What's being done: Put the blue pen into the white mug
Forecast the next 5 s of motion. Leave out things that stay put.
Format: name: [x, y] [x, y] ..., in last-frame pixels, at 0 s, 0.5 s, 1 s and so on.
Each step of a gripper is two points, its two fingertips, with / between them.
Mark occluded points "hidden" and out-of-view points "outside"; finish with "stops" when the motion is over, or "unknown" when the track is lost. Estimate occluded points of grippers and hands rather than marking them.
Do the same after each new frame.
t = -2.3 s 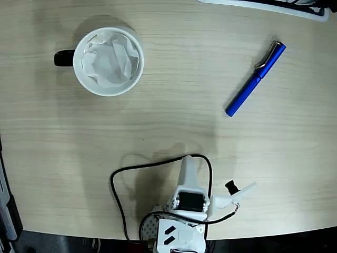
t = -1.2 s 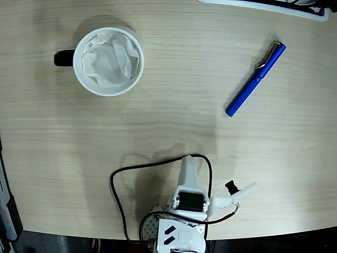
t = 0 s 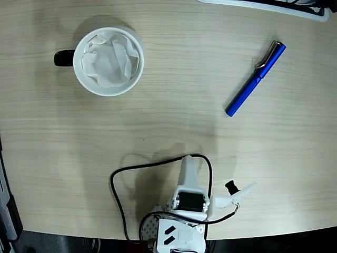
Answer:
blue pen: [256, 79] [256, 79] [256, 79] [256, 79] [256, 79] [256, 79] [256, 79] [257, 80] [254, 82] [250, 81] [247, 65]
white robot gripper: [188, 157]/[189, 159] [210, 142]/[210, 145] [231, 128]/[231, 131] [251, 102]/[251, 105] [269, 62]/[271, 65] [261, 57]/[275, 67] [257, 55]/[276, 68] [261, 58]/[274, 68] [260, 63]/[270, 70] [256, 63]/[267, 70] [250, 48]/[265, 58]

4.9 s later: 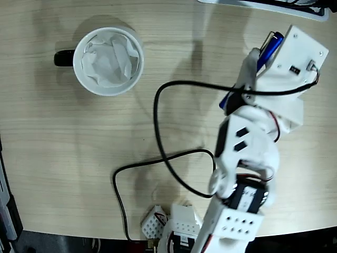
blue pen: [251, 70] [206, 80] [133, 117] [113, 90] [93, 63] [94, 41] stops
white robot gripper: [255, 50]/[269, 61] [201, 69]/[221, 75] [118, 115]/[143, 112] [97, 94]/[119, 83] [76, 72]/[95, 54] [78, 72]/[98, 64] [149, 99]/[156, 98] [217, 127]/[221, 129] [204, 142]/[206, 145] [194, 154]/[195, 157] [194, 154]/[195, 157]

